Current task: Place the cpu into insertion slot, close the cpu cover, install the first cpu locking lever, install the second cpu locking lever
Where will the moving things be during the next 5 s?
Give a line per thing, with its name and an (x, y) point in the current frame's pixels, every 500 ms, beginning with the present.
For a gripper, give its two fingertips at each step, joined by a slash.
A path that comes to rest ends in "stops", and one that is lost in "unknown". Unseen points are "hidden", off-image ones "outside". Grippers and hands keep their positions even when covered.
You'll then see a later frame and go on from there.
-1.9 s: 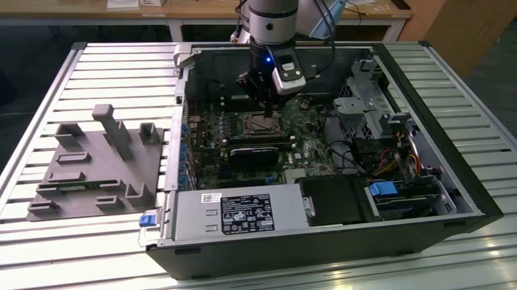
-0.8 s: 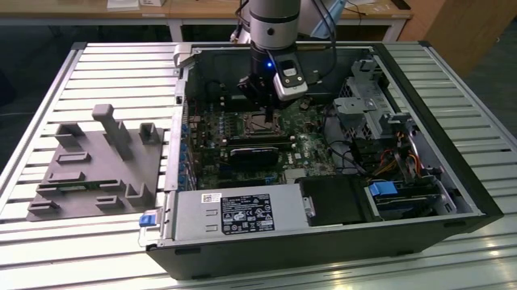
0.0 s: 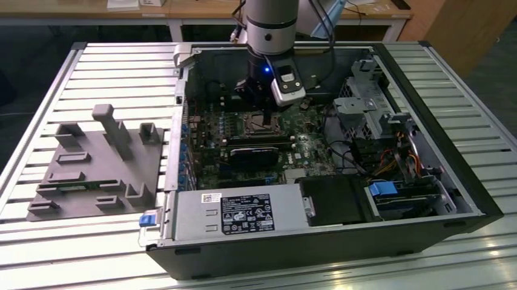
gripper: (267, 125)/(267, 125) (266, 126)/(266, 126) (264, 126)/(264, 126) (262, 126)/(262, 126) (262, 129)/(262, 129) (262, 129)/(262, 129) (260, 129)/(260, 129) (259, 130)/(259, 130) (257, 131)/(257, 131) stops

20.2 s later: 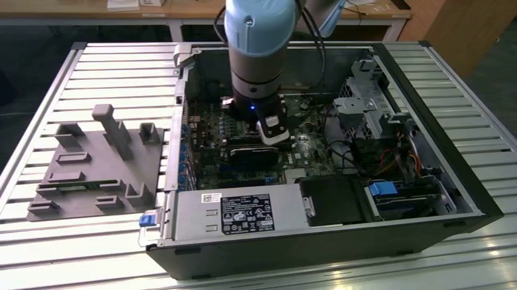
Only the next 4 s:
gripper: (254, 129)/(254, 129) (260, 128)/(260, 128) (261, 126)/(261, 126) (261, 126)/(261, 126) (261, 125)/(261, 125) (262, 122)/(262, 122) stops

